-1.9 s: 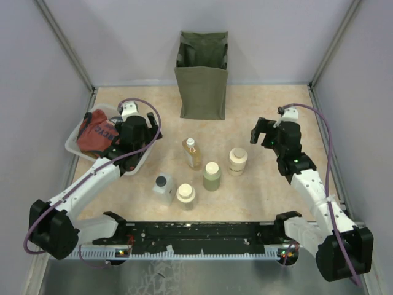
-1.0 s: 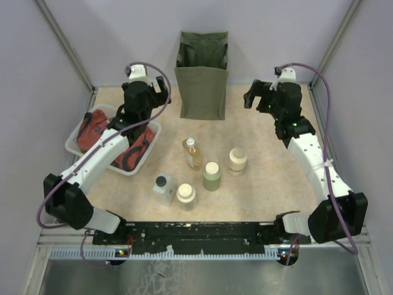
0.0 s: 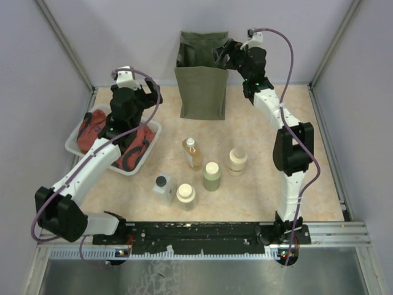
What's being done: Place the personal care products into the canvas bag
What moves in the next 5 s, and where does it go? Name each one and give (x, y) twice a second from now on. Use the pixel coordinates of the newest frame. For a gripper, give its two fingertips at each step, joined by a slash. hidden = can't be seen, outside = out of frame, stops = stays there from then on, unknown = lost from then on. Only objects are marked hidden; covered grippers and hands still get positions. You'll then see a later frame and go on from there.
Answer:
olive green canvas bag: (202, 75) (203, 75) (205, 80) (218, 106) (222, 115) stops
robot's left gripper: (136, 91)/(158, 86) (135, 100)/(156, 95) (135, 104)/(157, 100) (135, 107)/(156, 102) (139, 110)/(160, 108) (165, 117)/(185, 124) (176, 77)/(197, 83) (184, 93)/(203, 96) (192, 96)/(201, 98) (195, 95)/(199, 96) (189, 95)/(193, 95)
robot's right gripper: (211, 51)/(228, 55) (215, 59)/(229, 61) (224, 66)/(224, 66) (241, 89)/(241, 89) (244, 100)/(246, 100) (240, 98)/(264, 96) (257, 117)/(284, 116) (247, 152)/(269, 151) (233, 164)/(254, 161) (226, 160)/(247, 157) (228, 157)/(243, 155)

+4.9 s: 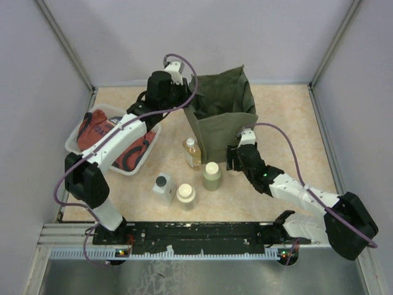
cream bottle with printed label: hidden (241, 162) (228, 122) (212, 93) (212, 91) (211, 89) (214, 90) hidden hidden hidden hidden
robot's left gripper: (189, 95)/(193, 95) (188, 96)/(191, 96) (190, 97)/(191, 97) (190, 99)/(191, 99) (191, 100)/(192, 100) (188, 105)/(189, 105) stops
robot's right gripper: (228, 157)/(243, 155) (233, 156)/(249, 153) (220, 118)/(237, 111) (204, 86)/(220, 79) (207, 53)/(224, 47) (198, 78)/(213, 73) (208, 86)/(223, 80) (204, 99)/(218, 93) (209, 107)/(222, 100) (215, 105)/(229, 98) (213, 85)/(236, 76)

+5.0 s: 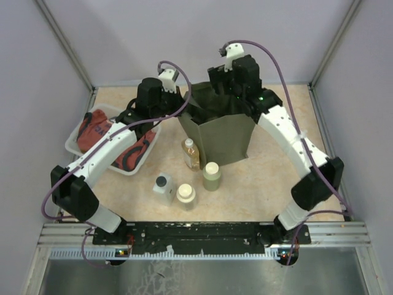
green bottle with cream cap: (212, 176) (212, 176) (212, 176) (212, 176) (212, 176) (215, 154) (219, 107) (213, 99) (206, 93) (206, 91) (213, 111)
robot's right gripper: (213, 83)/(236, 75) (218, 125)/(241, 114) (208, 171)/(227, 158) (204, 179)/(222, 167) (204, 177)/(217, 168) (210, 154)/(225, 143) (213, 105)/(231, 95) (198, 96)/(213, 86) (198, 78)/(213, 68) (200, 89)/(215, 80) (206, 111)/(221, 103)

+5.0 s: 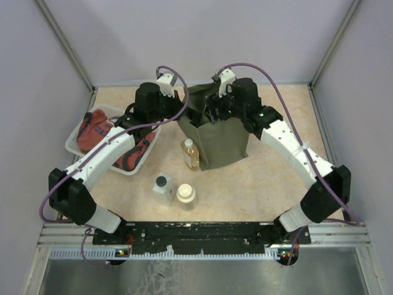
beige bottle with cream cap: (186, 197) (186, 197) (186, 197) (186, 197) (186, 197) (186, 197) (185, 197) (184, 196) (215, 149) (222, 100) (217, 106)
robot's right gripper: (205, 112)/(219, 104) (195, 113)/(208, 105) (194, 114)/(209, 105) (188, 106)/(209, 90) (194, 175)/(210, 156) (180, 206)/(192, 185) (176, 206)/(188, 186) (179, 201)/(188, 187) (208, 150)/(226, 137) (215, 93)/(235, 83) (208, 108)/(223, 98)

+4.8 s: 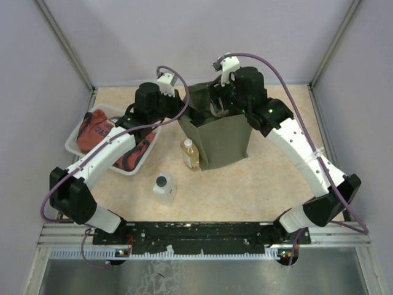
beige bottle with cream cap: (220, 101) (211, 117) (206, 128) hidden (200, 134) stops
robot's right gripper: (211, 98)/(227, 88) (204, 127)/(218, 119) (197, 135)/(210, 127) (196, 136)/(209, 128) (200, 121)/(221, 107) (188, 159)/(205, 139) (169, 189)/(182, 166) (163, 197)/(172, 174) (157, 198)/(166, 175) (153, 196)/(162, 174) (156, 193)/(162, 176)

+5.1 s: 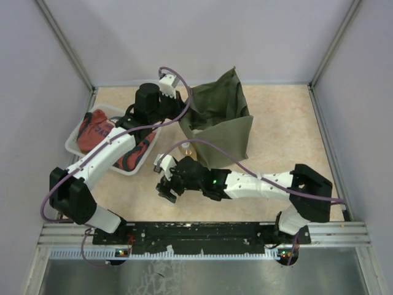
white bottle with dark cap: (169, 189) (200, 149) (222, 104) (221, 113) (224, 124) (221, 127) hidden hidden hidden hidden hidden
robot's right gripper: (160, 192)/(168, 175) (192, 139)/(209, 125) (212, 89)/(232, 80) (212, 103)/(231, 95) (218, 124)/(236, 117) (215, 116)/(237, 108) (197, 127)/(219, 111) (186, 179)/(201, 158) (175, 177)/(189, 157) (179, 168)/(194, 149) (174, 159)/(189, 141)

